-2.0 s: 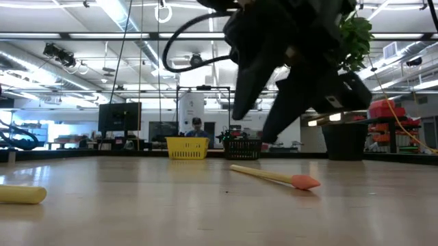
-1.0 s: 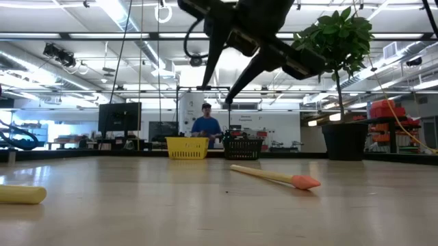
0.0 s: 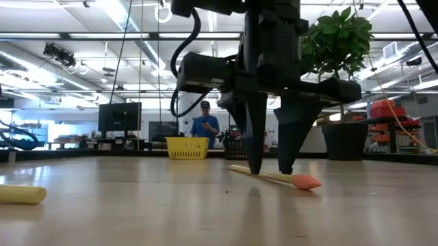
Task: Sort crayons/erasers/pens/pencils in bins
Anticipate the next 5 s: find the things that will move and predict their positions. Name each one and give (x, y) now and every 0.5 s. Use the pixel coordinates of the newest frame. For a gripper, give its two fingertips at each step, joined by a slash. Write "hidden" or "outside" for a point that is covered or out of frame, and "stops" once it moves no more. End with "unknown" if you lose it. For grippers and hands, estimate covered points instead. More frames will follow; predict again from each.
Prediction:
yellow pencil with pink eraser cap: (276, 177) (276, 177) (276, 177) (276, 176) (275, 176) (290, 177) (328, 177) (389, 195) (417, 204) stops
robot's right gripper: (256, 172)/(282, 173) (264, 179)/(285, 178) (276, 176)/(278, 176) (294, 108)/(294, 109) (302, 61)/(302, 61) (244, 104)/(253, 108) (267, 180)/(281, 180) (265, 163)/(279, 164) outside/(420, 169) (378, 166)/(361, 164) (429, 168)/(399, 168)

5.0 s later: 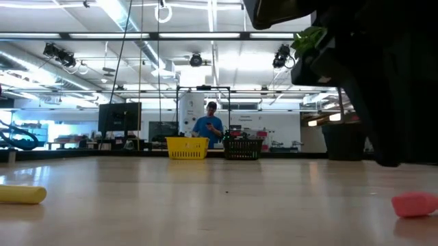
yellow pencil with pink eraser cap: (417, 204) (417, 204) (417, 204) (421, 204) (430, 203) hidden hidden hidden hidden hidden (435, 204)
robot's right gripper: (429, 168)/(399, 168) outside outside outside (411, 206)/(383, 197) (388, 99)/(365, 103) outside outside outside/(410, 182) outside/(430, 205) outside/(420, 218)

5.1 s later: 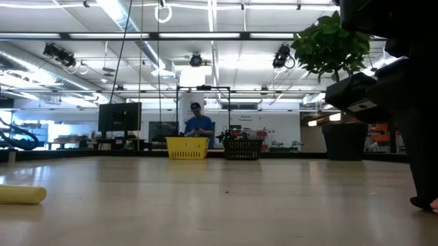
yellow pencil with pink eraser cap: (435, 204) (420, 197) (378, 64) (415, 29) hidden hidden hidden hidden hidden hidden hidden
robot's right gripper: outside/(419, 218) (413, 212)/(401, 209) (323, 70)/(322, 72) (388, 37)/(390, 40) outside outside outside outside outside outside outside

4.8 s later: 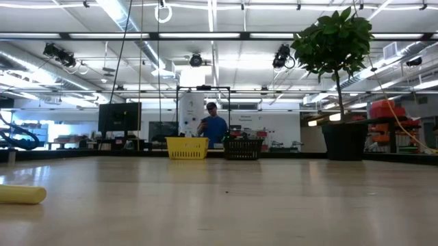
yellow pen: (22, 194) (22, 194) (22, 194) (22, 194) (22, 194) (22, 194) (22, 194) (22, 194) (22, 194) (30, 189) (56, 177)
robot's left gripper: outside outside outside outside outside outside (14, 52)/outside outside outside outside outside

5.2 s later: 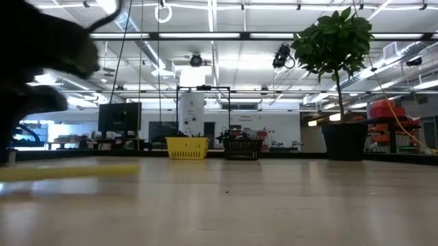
yellow pen: (67, 172) (159, 174) (177, 174) (177, 174) (177, 174) (177, 174) (190, 173) (219, 115) (228, 154) (229, 159) (229, 159)
robot's left gripper: outside (176, 75)/(177, 75) (178, 55)/(176, 50) (161, 122)/(139, 119) (185, 147)/(165, 147) (180, 171)/(160, 174) (160, 175)/(156, 176) (180, 113)/(179, 112) (190, 94)/(190, 93) (208, 131)/(212, 129) (206, 141)/(217, 139)
robot's right gripper: outside outside outside outside outside outside outside outside outside outside/(387, 9) outside/(355, 13)

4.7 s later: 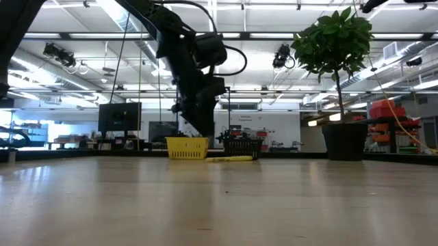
yellow pen: (229, 159) (229, 159) (231, 159) (233, 159) (234, 131) (207, 110) (181, 132) hidden hidden hidden hidden
robot's left gripper: (205, 136)/(212, 135) (207, 148)/(218, 146) (203, 164)/(213, 165) (212, 163)/(217, 163) (220, 146)/(221, 146) (185, 99)/(186, 98) (165, 129)/(166, 128) (171, 128)/(178, 126) (187, 69)/(192, 62) (156, 22)/(156, 21) (138, 34)/(138, 34)
robot's right gripper: outside/(367, 10) outside/(349, 13) outside/(354, 11) outside/(356, 10) outside/(358, 14) (355, 2)/(356, 18) (352, 2)/(354, 18) (341, 4)/(346, 18) outside/(335, 11) (357, 3)/(357, 3) (359, 48)/(359, 48)

